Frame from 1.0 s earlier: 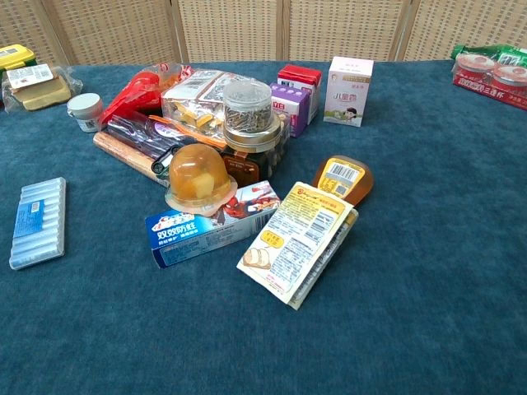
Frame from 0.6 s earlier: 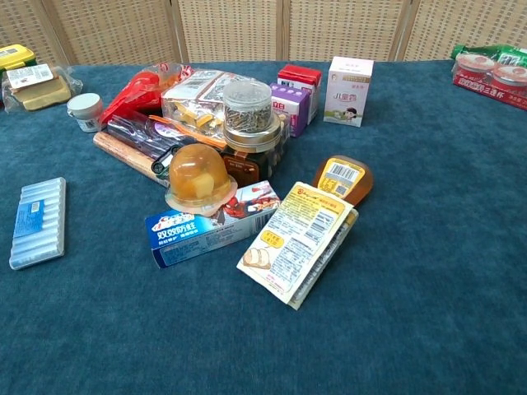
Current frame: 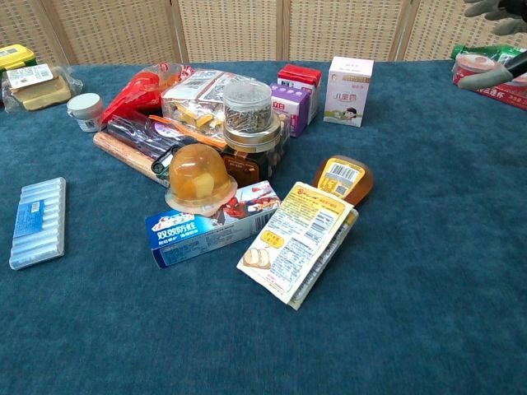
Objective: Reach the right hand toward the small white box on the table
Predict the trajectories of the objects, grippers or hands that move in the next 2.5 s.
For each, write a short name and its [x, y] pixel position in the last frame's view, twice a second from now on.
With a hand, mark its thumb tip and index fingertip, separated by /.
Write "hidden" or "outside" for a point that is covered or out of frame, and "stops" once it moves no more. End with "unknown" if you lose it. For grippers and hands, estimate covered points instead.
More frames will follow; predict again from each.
small white and pink box: [348, 91] [348, 91] [348, 91] [347, 93] [358, 79] [394, 37]
five-fingered robot hand: [459, 84]/[464, 1] [389, 91]/[393, 25] [361, 90]/[366, 30] [346, 94]/[357, 47] [352, 74]/[367, 47] [392, 29]/[411, 14]

